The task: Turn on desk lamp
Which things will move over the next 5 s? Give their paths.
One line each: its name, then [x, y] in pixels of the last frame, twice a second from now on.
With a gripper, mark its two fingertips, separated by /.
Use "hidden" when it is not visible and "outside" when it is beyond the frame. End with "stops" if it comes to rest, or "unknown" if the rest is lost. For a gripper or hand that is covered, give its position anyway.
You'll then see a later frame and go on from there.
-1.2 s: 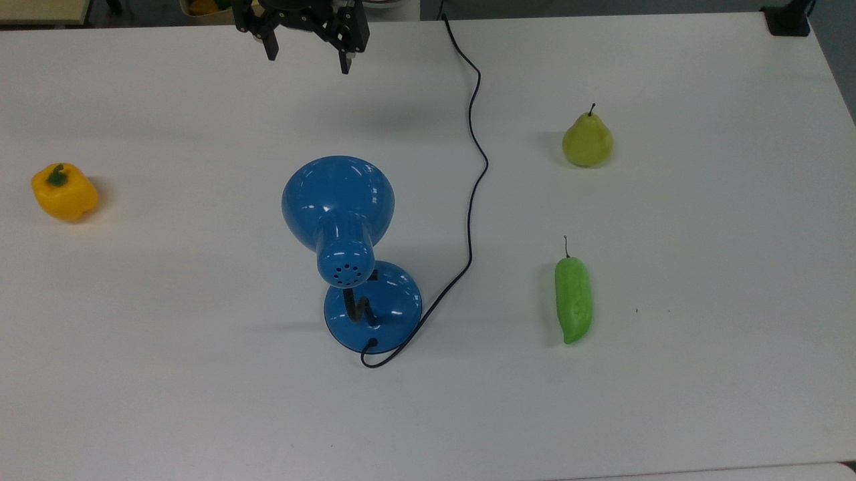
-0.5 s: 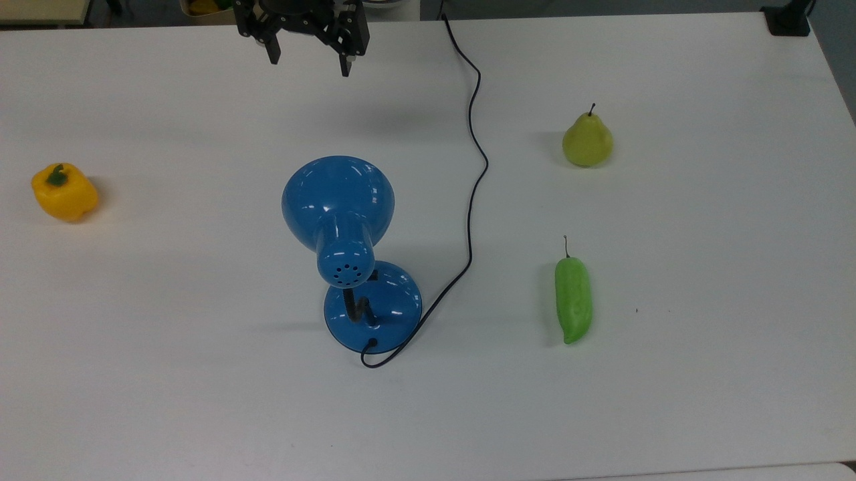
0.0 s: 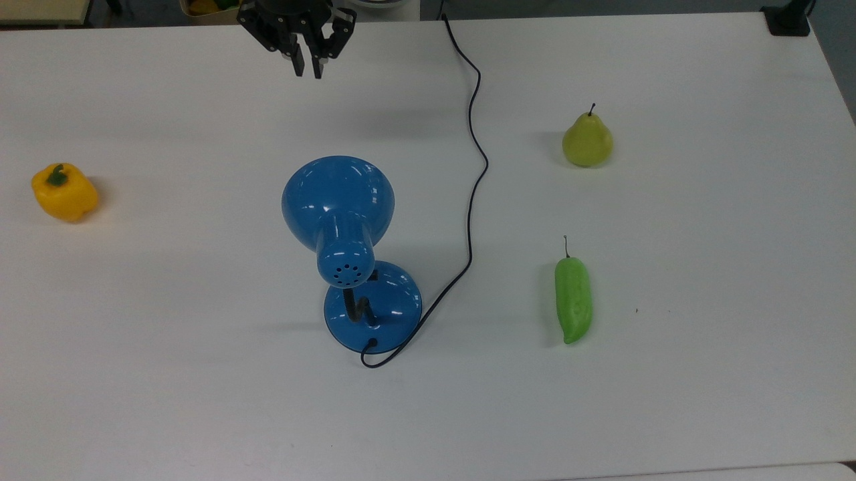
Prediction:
gripper: [303, 72]/[321, 74] [313, 99]/[314, 99] [331, 146]/[332, 146] [347, 199]/[347, 199] [368, 241]/[369, 241] [369, 266]/[370, 266] [371, 273]/[372, 273] [371, 278]/[371, 278] [371, 282]/[371, 282] [371, 285]/[371, 285] [363, 279]/[364, 279]

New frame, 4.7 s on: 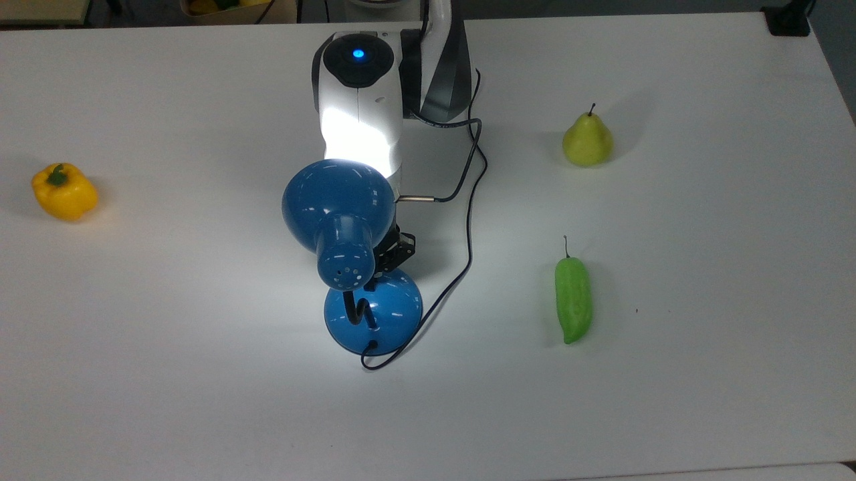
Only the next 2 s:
gripper: [371, 286]/[371, 286] [353, 250]/[354, 250] [335, 174]/[340, 174] [290, 102]/[332, 108] [277, 64]/[342, 73]

